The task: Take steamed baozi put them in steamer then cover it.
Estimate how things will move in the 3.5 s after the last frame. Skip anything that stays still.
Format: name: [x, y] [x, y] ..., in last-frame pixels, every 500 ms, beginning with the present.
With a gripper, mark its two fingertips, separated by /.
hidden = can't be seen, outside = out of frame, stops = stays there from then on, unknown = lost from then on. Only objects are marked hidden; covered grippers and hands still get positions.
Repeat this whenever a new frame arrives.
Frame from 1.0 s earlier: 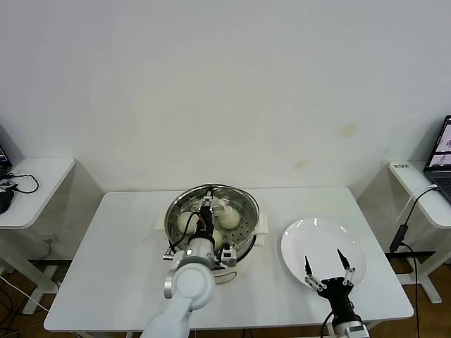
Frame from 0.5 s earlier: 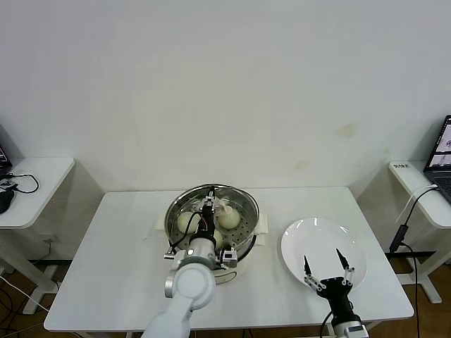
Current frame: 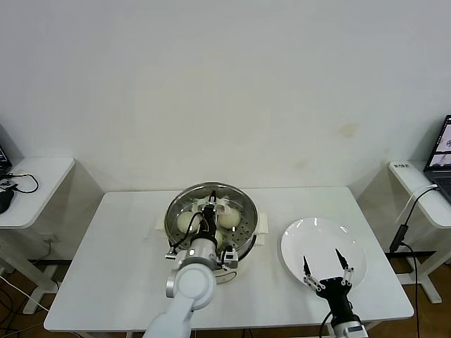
robot's left gripper: [216, 193]/[216, 195] [216, 194]/[216, 196] [217, 194]/[217, 199] [212, 190]/[215, 207] [198, 195]/[206, 216] [133, 218]/[164, 233] [104, 274]/[140, 275] [95, 304]/[130, 300]
robot's right gripper: [337, 250]/[307, 255] [336, 250]/[306, 256] [335, 250]/[305, 256] [335, 251]/[305, 257] [335, 252]/[305, 258] [328, 257]/[298, 264] [329, 273]/[300, 281] [331, 285]/[302, 293]

